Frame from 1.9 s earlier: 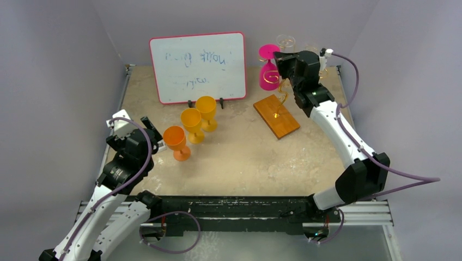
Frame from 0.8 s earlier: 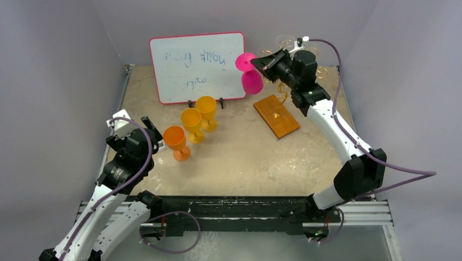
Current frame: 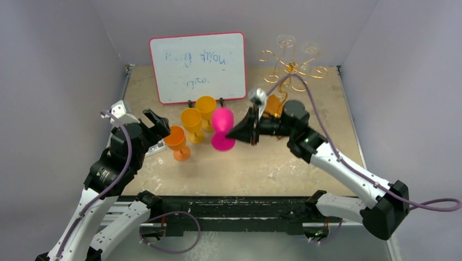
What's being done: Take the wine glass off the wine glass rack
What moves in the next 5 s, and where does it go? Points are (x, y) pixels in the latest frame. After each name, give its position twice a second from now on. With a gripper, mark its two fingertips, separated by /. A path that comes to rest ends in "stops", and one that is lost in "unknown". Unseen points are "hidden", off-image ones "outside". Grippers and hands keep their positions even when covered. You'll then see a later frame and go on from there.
pink wine glass: (223, 129) (230, 141) (236, 136) (235, 135) (230, 135) (232, 133) (230, 134) stops
robot's left gripper: (146, 129)/(166, 119) (187, 125)/(204, 122) (217, 141)/(229, 142) (214, 123)/(229, 117) (212, 115)/(224, 105) (210, 119)/(222, 114) (214, 122)/(218, 121) (215, 125)/(216, 125) (217, 125)/(218, 125) (214, 126)/(221, 126) (220, 129)/(220, 129)
robot's right gripper: (226, 134)/(226, 134) (235, 160)/(235, 160) (240, 154)/(240, 154) (238, 159)/(238, 159) (233, 162)/(233, 162) (237, 158)/(237, 158) (237, 159)/(237, 159) (238, 160)/(237, 158) (237, 161)/(237, 161) (236, 160)/(236, 160) (237, 159)/(236, 157)

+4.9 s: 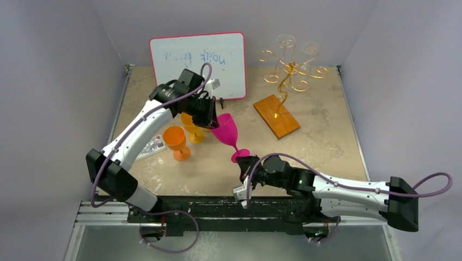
pink wine glass: (228, 134) (224, 137) (219, 140) (216, 141) (215, 138) (214, 135) stops
robot's left gripper: (220, 129)/(220, 130) (216, 126)/(217, 126) (209, 122)/(210, 122) (204, 136)/(205, 136) (205, 131)/(205, 131) (205, 128)/(206, 128) (204, 122)/(208, 123) (197, 115)/(206, 115) (160, 106)/(176, 103) (124, 116)/(141, 107) (120, 128)/(139, 116)
robot's right gripper: (236, 159)/(236, 158) (239, 160)/(237, 151) (240, 164)/(244, 149) (244, 154)/(260, 137) (249, 148)/(265, 149) (254, 150)/(266, 156) (255, 152)/(267, 158) (262, 145)/(274, 153) (279, 139)/(289, 151) (299, 131)/(310, 145) (311, 117)/(321, 133)

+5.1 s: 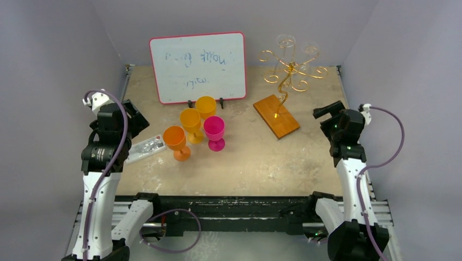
clear wine glass: (307, 61) (307, 61) (307, 61) (307, 61) (307, 61) (307, 61) (311, 59) (312, 57) (316, 56) (321, 59) (326, 65)
clear wine glass: (284, 53) (284, 53) (284, 53) (284, 53) (284, 53) (284, 53) (284, 53) (284, 53) (288, 54) (293, 56) (298, 58)
robot's left gripper: (120, 130)/(140, 117) (123, 133)/(143, 120) (125, 132)/(146, 120) (130, 130)/(151, 119) stops
robot's right gripper: (316, 110)/(327, 127) (333, 95)/(347, 113) (346, 63)/(360, 79) (319, 32)/(334, 42) (314, 39)/(328, 47) (309, 45)/(316, 49) (314, 45)/(316, 46) (311, 46)/(311, 46) (317, 42)/(317, 42) (323, 51)/(323, 51) (334, 58)/(334, 58)

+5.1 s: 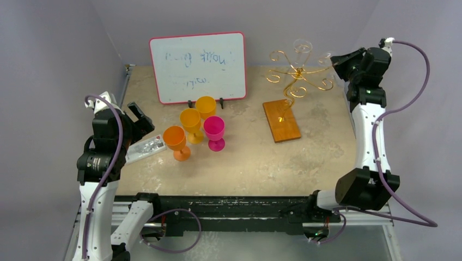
clear wine glass: (327, 66) (325, 65) (323, 64) (320, 59) (322, 55) (326, 52) (339, 49) (345, 69) (328, 101) (294, 140) (274, 155)
robot's left gripper: (129, 131)/(150, 119) (130, 131)/(150, 120) (130, 132)/(150, 120) (130, 132)/(151, 120) (131, 132)/(152, 120) (134, 131)/(155, 119) (136, 130)/(157, 119) (139, 131)/(160, 120) (141, 134)/(163, 123) (153, 146)/(173, 139) (166, 135)/(183, 128)
robot's right gripper: (334, 58)/(334, 58) (328, 57)/(328, 57) (318, 57)/(318, 57) (317, 53)/(317, 53) (320, 47)/(320, 47) (327, 44)/(327, 44) (346, 42)/(346, 42) (353, 67)/(353, 67) (337, 99)/(337, 99) (293, 139)/(293, 139) (278, 153)/(278, 153)

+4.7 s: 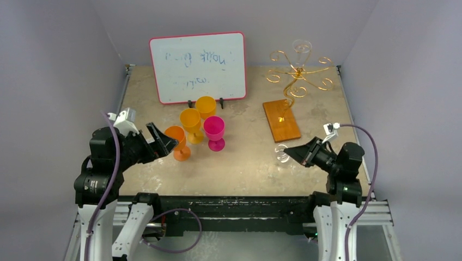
clear wine glass: (282, 153) (270, 156) (260, 157) (259, 156) (259, 159) (259, 159) (258, 158) (258, 157) (259, 157) (260, 154) (261, 134)
robot's left gripper: (160, 146)/(178, 140) (167, 131)/(184, 122) (190, 132)/(209, 127) (229, 143)/(249, 145) (249, 153)/(258, 155) (255, 158)/(256, 158) (254, 153)/(254, 153) (257, 152)/(257, 152) (258, 153)/(259, 153) (244, 144)/(256, 148) (208, 115)/(226, 110)
robot's right gripper: (285, 149)/(285, 149) (275, 153)/(275, 153) (262, 152)/(262, 152) (262, 150)/(262, 150) (261, 156)/(261, 156) (260, 155)/(261, 153) (260, 159)/(261, 154) (259, 161)/(259, 160) (259, 161)/(259, 161) (260, 163)/(260, 163) (264, 156)/(264, 156)

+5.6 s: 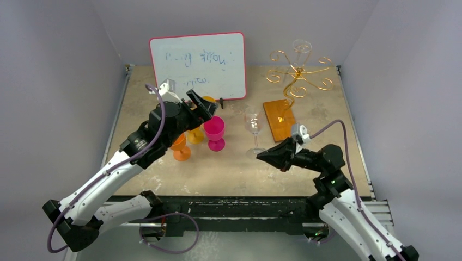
clear wine glass: (254, 130) (237, 133) (225, 141) (224, 140) (222, 143) (221, 145) (221, 148) (220, 150) (221, 152) (221, 155) (216, 154)
robot's left gripper: (199, 113)/(216, 104) (185, 116)/(203, 105) (190, 112)/(204, 99) (206, 118)/(220, 112) (203, 125)/(216, 122) (206, 126)/(216, 125) (212, 133)/(215, 135) (209, 138)/(210, 139) (208, 141)/(208, 141) (208, 148)/(208, 148) (203, 148)/(203, 148)
robot's right gripper: (257, 154)/(257, 154) (243, 161)/(243, 161) (237, 165)/(237, 165) (237, 163)/(237, 163) (238, 165)/(238, 165) (238, 165)/(238, 165) (242, 162)/(242, 162) (245, 157)/(245, 155) (251, 165)/(252, 152) (251, 180)/(256, 153) (249, 179)/(257, 150)

